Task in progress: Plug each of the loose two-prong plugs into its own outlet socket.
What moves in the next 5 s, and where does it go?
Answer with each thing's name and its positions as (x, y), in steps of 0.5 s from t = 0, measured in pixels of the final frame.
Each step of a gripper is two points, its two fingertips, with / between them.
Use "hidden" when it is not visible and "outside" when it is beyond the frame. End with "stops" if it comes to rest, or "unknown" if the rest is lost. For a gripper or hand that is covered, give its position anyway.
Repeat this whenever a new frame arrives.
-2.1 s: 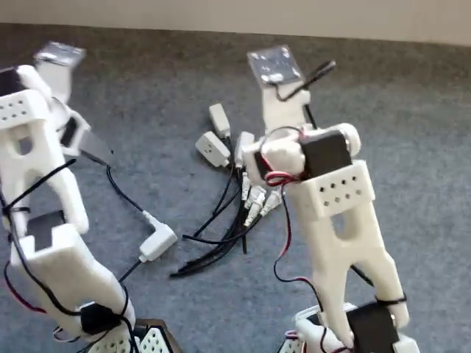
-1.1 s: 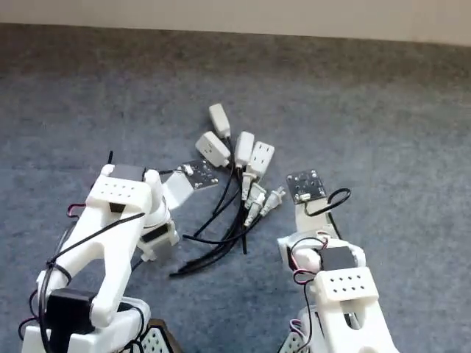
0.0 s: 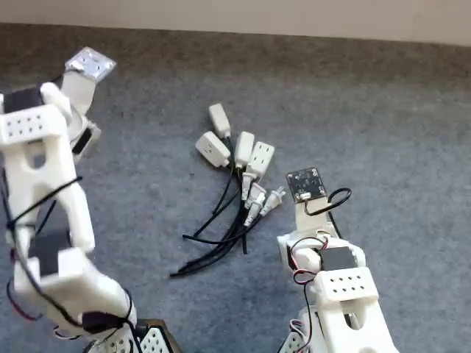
white socket with inserted plug: (78, 140) (119, 114) (131, 119) (133, 117) (134, 117) (134, 117) hidden (134, 117) stops
white socket with black cord: (213, 149) (213, 149) (213, 149) (213, 149) (213, 149) (216, 148) (208, 138) (208, 138) (211, 139) stops
left gripper: (83, 152)/(68, 135) (124, 125)/(109, 109) (139, 125)/(120, 109) (148, 108)/(119, 98) (214, 132)/(187, 117) (227, 163)/(205, 140) (183, 146)/(155, 132) (208, 135)/(179, 128) (212, 138)/(181, 132) (218, 141)/(186, 136) (229, 143)/(199, 139)

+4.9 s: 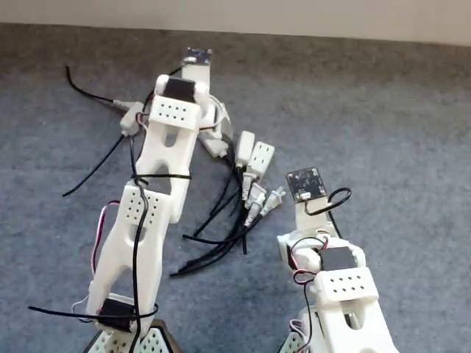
white socket with black cord: (213, 142) (210, 135) hidden (211, 106) hidden hidden hidden hidden hidden (211, 106) (211, 106)
white socket with black cord: (244, 149) (236, 146) (218, 144) (213, 143) (213, 143) (213, 143) (213, 145) (208, 163) (196, 211) (181, 246) (163, 259)
left gripper: (232, 143)/(199, 140) (219, 141)/(200, 138) (179, 129)/(164, 116) (182, 135)/(160, 114) (208, 168)/(186, 137) (213, 164)/(199, 136) (213, 160)/(202, 137) (203, 176)/(197, 154) (186, 226)/(182, 202) (168, 262)/(166, 237) (149, 278)/(146, 253)

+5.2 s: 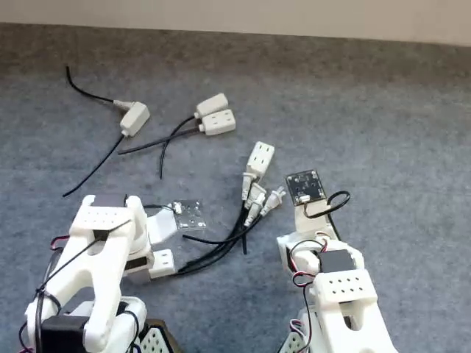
white socket with black cord: (156, 265) (148, 249) (149, 252) (150, 256) stops
white two-prong plug with black cord: (273, 201) (273, 201) hidden hidden hidden hidden hidden hidden hidden (261, 229) (261, 228)
left gripper: (141, 284)/(138, 259) (128, 257)/(115, 235) (117, 247)/(103, 234) (106, 237)/(92, 232) (98, 229)/(83, 231) (100, 229)/(84, 230) stops
right gripper: (307, 264)/(321, 262) (307, 264)/(321, 262) (291, 245)/(308, 244) (274, 226)/(295, 227) (262, 210)/(284, 213) (264, 208)/(283, 212) (267, 206)/(282, 211) (271, 208)/(285, 213) (270, 217)/(281, 216) (266, 234)/(272, 222) (264, 236)/(270, 222)

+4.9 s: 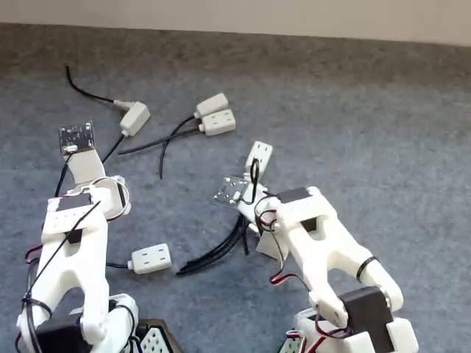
white two-prong plug with black cord: (261, 229) (261, 226) (246, 241) hidden hidden hidden (203, 231) (205, 233) (206, 234) (203, 229) hidden
left gripper: (102, 231)/(87, 231) (102, 227)/(86, 227) (121, 204)/(101, 199) (151, 207)/(117, 201) (186, 228)/(134, 227) (195, 231)/(139, 236) (193, 219)/(134, 231) (191, 208)/(124, 219) (152, 172)/(86, 183) (70, 154)/(26, 172) (6, 179)/(0, 202)
right gripper: (264, 236)/(270, 223) (263, 233)/(270, 221) (247, 247)/(256, 235) (222, 262)/(231, 250) (210, 262)/(219, 250) (208, 263)/(217, 252) (205, 249)/(213, 237) (205, 240)/(214, 229) (206, 242)/(215, 230) (199, 237)/(209, 227) (188, 240)/(201, 234)

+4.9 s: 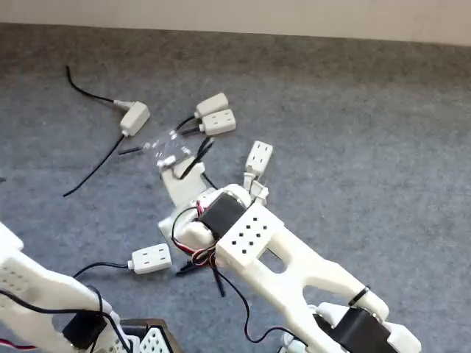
left gripper: (6, 179)/(0, 202) outside outside outside outside outside outside outside (46, 192)/(0, 202) (101, 196)/(55, 190) (133, 212)/(95, 195)
right gripper: (190, 238)/(203, 232) (178, 247)/(193, 244) (177, 253)/(191, 250) (169, 257)/(183, 254) (171, 254)/(185, 251) (171, 255)/(186, 252) (170, 252)/(186, 246) (167, 241)/(185, 232) (164, 230)/(184, 218) (262, 235)/(280, 229) (310, 244)/(327, 241)

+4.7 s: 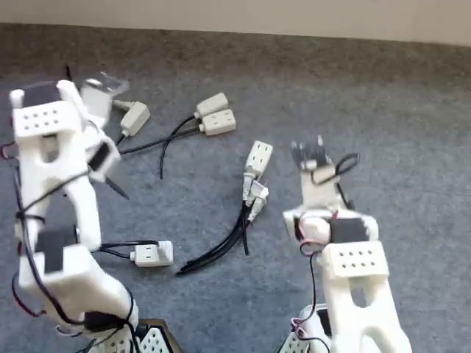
white socket with black cord: (152, 255) (154, 254) (155, 253) (156, 252) (129, 185) (104, 130) (84, 121) (88, 130) (92, 130) (95, 129) (96, 129)
white two-prong plug with black cord: (164, 250) (165, 247) (166, 245) (167, 242) (138, 170) (110, 114) (88, 107) (91, 112) (100, 116) (110, 119) (112, 120)
left gripper: (129, 199)/(82, 184) (136, 221)/(104, 203) (143, 244)/(125, 222) (151, 267)/(146, 241) (127, 199)/(118, 177) (106, 144)/(91, 128) (89, 130)/(68, 120) (95, 124)/(64, 120) (144, 128)/(116, 118) (203, 135)/(181, 117) (214, 138)/(197, 118)
right gripper: (311, 239)/(327, 236) (310, 248)/(326, 245) (310, 257)/(325, 254) (310, 265)/(324, 263) stops

